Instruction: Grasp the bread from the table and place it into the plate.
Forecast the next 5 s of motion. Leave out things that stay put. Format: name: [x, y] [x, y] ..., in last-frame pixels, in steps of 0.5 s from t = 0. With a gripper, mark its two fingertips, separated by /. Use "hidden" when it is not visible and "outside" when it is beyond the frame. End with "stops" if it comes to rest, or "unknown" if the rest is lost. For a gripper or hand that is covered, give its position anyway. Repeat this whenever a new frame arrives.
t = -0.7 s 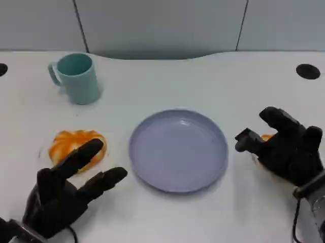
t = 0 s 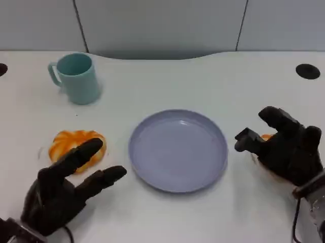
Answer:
orange striped ring bread: [78, 151] [78, 151] [78, 151] [77, 151] [70, 148] [61, 143] [71, 123] [107, 96] [148, 106] [176, 136] [169, 147]
left gripper: [45, 172]/[99, 142] [69, 177]/[86, 120] [91, 170]/[84, 101] [106, 165]/[94, 103] [94, 164]/[86, 112] [77, 158]/[72, 115] [89, 135]/[83, 97] [126, 113]/[121, 71] [166, 125]/[165, 82] [181, 148]/[184, 99] [151, 135]/[156, 83]
right gripper: [314, 130]/[263, 112] [311, 130]/[260, 113] [307, 129]/[257, 112] [307, 126]/[257, 110] [312, 125]/[261, 110] [316, 125]/[264, 110] [314, 126]/[263, 110] [310, 124]/[260, 108] [307, 123]/[256, 106] [303, 125]/[252, 106] [297, 124]/[247, 105]

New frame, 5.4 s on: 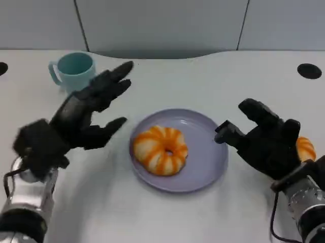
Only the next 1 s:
left gripper: [125, 119]/[132, 64] [34, 156]/[83, 117] [41, 164]/[90, 126]
right gripper: [292, 123]/[243, 104] [296, 118]/[245, 100] [303, 120]/[252, 102]

